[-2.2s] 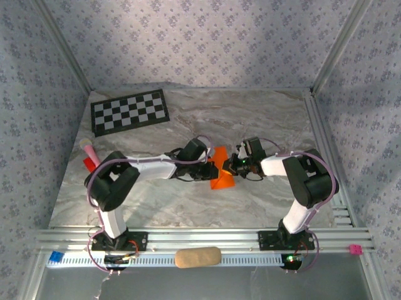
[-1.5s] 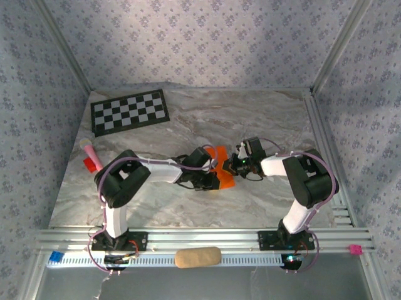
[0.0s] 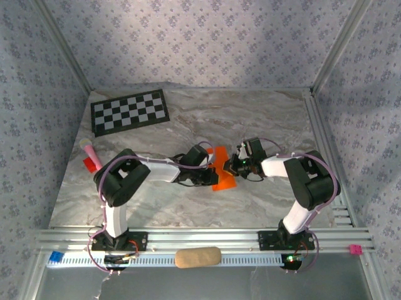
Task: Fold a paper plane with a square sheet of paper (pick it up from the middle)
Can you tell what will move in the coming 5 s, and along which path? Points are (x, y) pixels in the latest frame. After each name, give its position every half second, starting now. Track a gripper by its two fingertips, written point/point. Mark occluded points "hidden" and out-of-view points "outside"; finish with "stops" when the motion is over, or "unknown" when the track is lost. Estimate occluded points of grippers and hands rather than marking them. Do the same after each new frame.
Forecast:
robot's left gripper: (217, 183)/(218, 183) (215, 186)/(216, 186) (215, 186)/(215, 186) (214, 186)/(214, 186) (214, 186)/(214, 186) (217, 175)/(217, 175) (221, 175)/(221, 175) (220, 180)/(221, 180) (212, 188)/(213, 188) stops

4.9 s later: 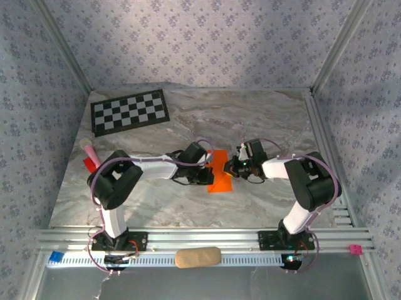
robot's left gripper: (213, 183)/(213, 183) (213, 186)/(213, 186) (213, 185)/(213, 185) (213, 185)/(213, 185) (210, 170)/(212, 170) (210, 174)/(211, 174) stops
robot's right gripper: (223, 170)/(223, 170) (220, 173)/(220, 173) (225, 172)/(225, 173) (233, 165)/(234, 165) (230, 175)/(235, 178) (227, 184)/(232, 187) (226, 185)/(232, 188) (226, 184)/(231, 188) (222, 173)/(228, 177) (224, 169)/(228, 173) (225, 169)/(228, 172)

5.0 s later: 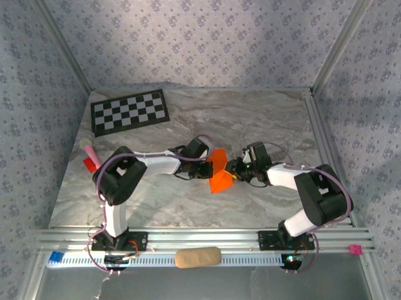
orange paper sheet: (218, 171) (218, 171) (216, 172) (218, 169) (234, 162) (243, 164) (219, 171) (210, 172) stops
robot's left gripper: (211, 176)/(211, 176) (211, 176)/(211, 176) (210, 176)/(211, 176) (206, 173)/(209, 173) (184, 159)/(190, 158) (155, 158)/(169, 153) (142, 160)/(160, 153) (157, 163)/(174, 158) (184, 167)/(194, 165) (191, 170)/(200, 167) (193, 174)/(200, 171)
robot's right gripper: (225, 169)/(228, 172) (224, 169)/(227, 171) (225, 169)/(226, 170) (225, 169)/(225, 169) (237, 154)/(238, 154) (245, 155)/(245, 155) (207, 169)/(208, 169) (206, 169)/(214, 169) (220, 169)/(221, 169) (219, 173)/(219, 174) (218, 173)/(218, 173)

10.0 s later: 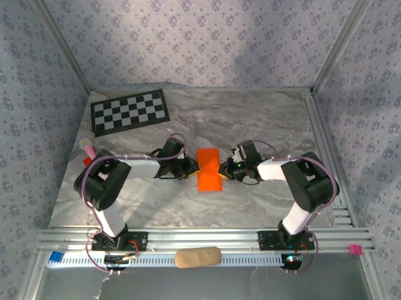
robot's right gripper: (218, 172)/(219, 173) (218, 172)/(219, 173) (218, 172)/(219, 173) (218, 172)/(219, 173) (220, 167)/(226, 169) (209, 180)/(216, 174) (199, 192)/(207, 179) (199, 190)/(205, 179) (201, 187)/(205, 182) (202, 185)/(205, 182) (203, 183)/(203, 183)

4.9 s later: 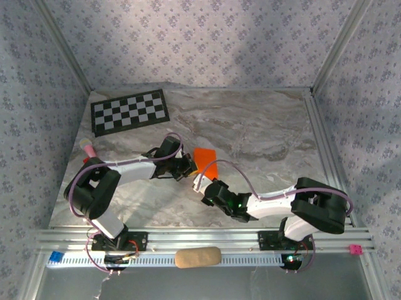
robot's left gripper: (197, 171)/(197, 170) (192, 172)/(197, 168) (182, 165)/(190, 158) (189, 155)/(195, 151) (195, 151)/(198, 148) (200, 155)/(202, 154) (200, 162)/(202, 161) stops
robot's right gripper: (203, 184)/(204, 182) (203, 184)/(203, 184) (201, 183)/(201, 183) (201, 185)/(201, 185) (202, 184)/(202, 184) (203, 184)/(203, 184) (205, 183)/(205, 183) (208, 181)/(208, 181) (207, 182)/(207, 182) (207, 181)/(207, 181) (210, 178)/(210, 178)

